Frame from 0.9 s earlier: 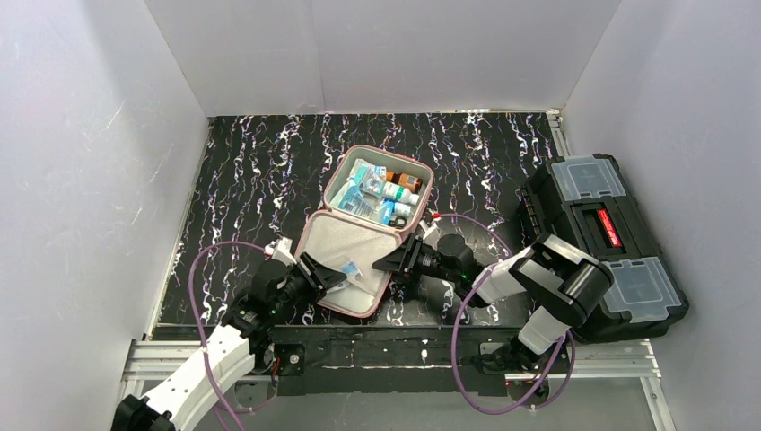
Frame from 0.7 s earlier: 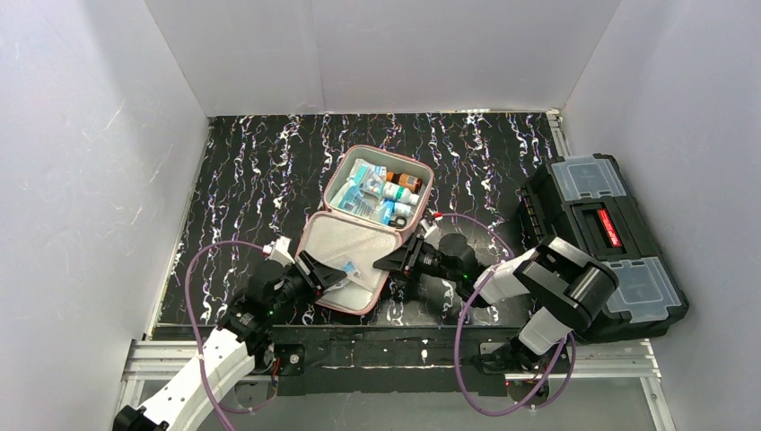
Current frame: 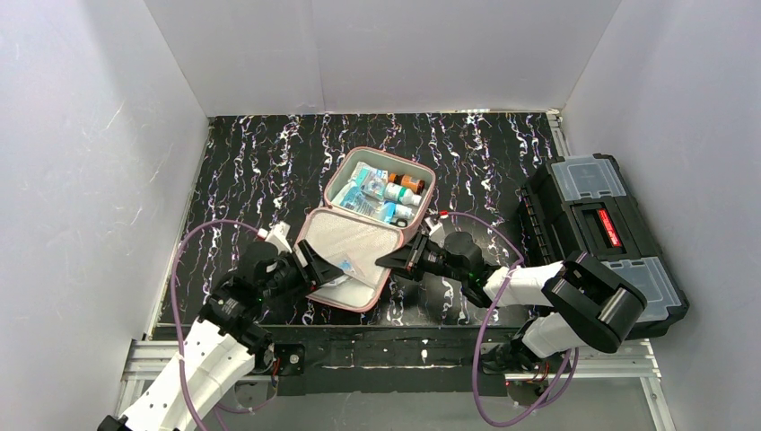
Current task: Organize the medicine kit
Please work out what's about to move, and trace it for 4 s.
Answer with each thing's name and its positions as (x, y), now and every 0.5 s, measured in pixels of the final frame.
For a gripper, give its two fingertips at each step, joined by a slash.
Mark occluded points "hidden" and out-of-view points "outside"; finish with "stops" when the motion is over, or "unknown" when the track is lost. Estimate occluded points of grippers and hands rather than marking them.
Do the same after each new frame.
pink medicine kit case: (364, 229) (366, 223) (369, 220) (369, 217) (369, 215) (371, 215) (373, 215) stops
blue and white packet: (339, 270) (339, 260) (337, 254) (332, 250) (329, 247) (332, 244) (337, 240) (341, 233) (338, 233)
robot's left gripper: (329, 280)/(342, 273) (325, 278)/(341, 272) (317, 268)/(338, 264) (303, 276)/(326, 273) (299, 278)/(320, 273) (309, 266)/(330, 259) (316, 259)/(337, 251) (322, 252)/(343, 245) (320, 246)/(335, 242)
robot's right gripper: (378, 259)/(378, 261) (379, 251)/(379, 253) (383, 243)/(383, 245) (385, 237)/(385, 239) (387, 235)/(387, 237) (388, 235)/(388, 237) (388, 235)/(388, 237) (391, 232)/(391, 234) (388, 239)/(388, 242)

